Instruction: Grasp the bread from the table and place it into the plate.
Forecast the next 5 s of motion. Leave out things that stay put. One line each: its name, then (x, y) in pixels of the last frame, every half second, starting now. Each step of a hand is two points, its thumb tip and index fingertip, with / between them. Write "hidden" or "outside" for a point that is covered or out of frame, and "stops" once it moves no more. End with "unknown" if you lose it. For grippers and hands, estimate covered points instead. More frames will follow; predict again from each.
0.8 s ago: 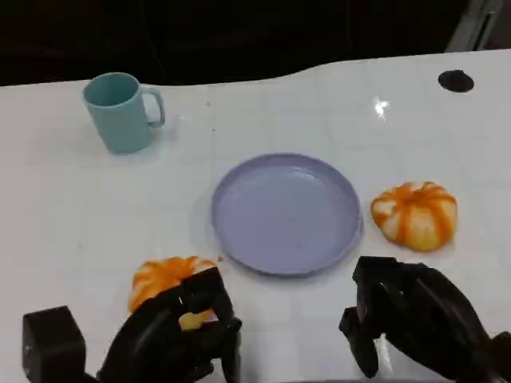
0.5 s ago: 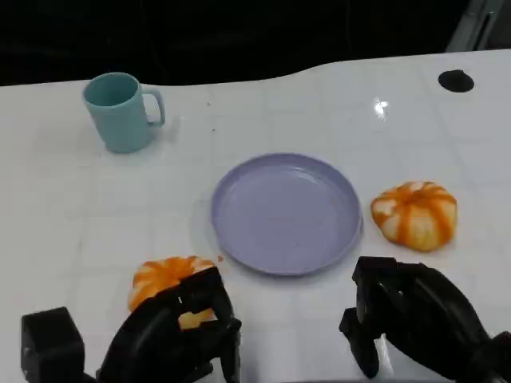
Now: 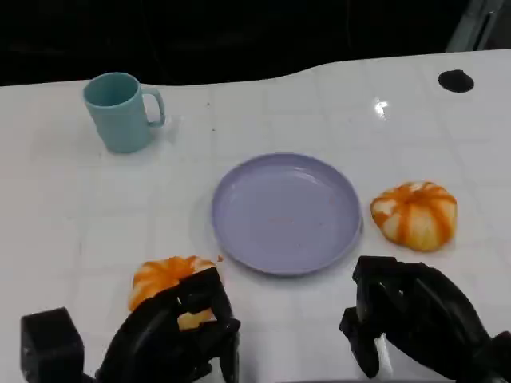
orange striped bread roll: (176, 293) (176, 293) (176, 293) (176, 293) (177, 292) (179, 291) (180, 289) (175, 261) (184, 235) (221, 207) (253, 187)
hand on the left: (232, 381)/(234, 328) (232, 328)/(237, 285) (213, 323)/(234, 228) (204, 328)/(219, 237) (196, 330)/(206, 245) (194, 321)/(203, 253) (192, 312)/(201, 261) (189, 285)/(191, 242) (199, 268)/(200, 223) (232, 238)/(237, 194) (259, 215)/(269, 171)

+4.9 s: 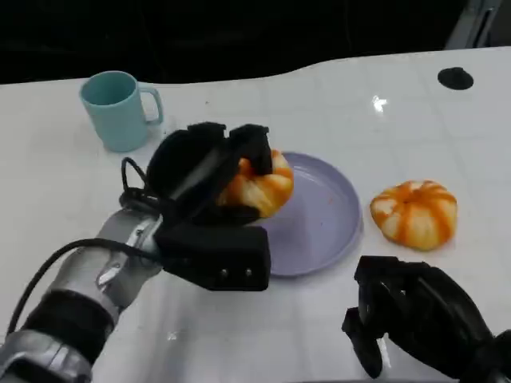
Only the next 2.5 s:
orange striped bread roll: (252, 185) (260, 196) (269, 206) (272, 209) stops
hand on the left: (259, 213)/(266, 172) (262, 222)/(280, 167) (266, 231)/(295, 163) (272, 241)/(293, 180) (264, 284)/(274, 237) (250, 341)/(245, 291)

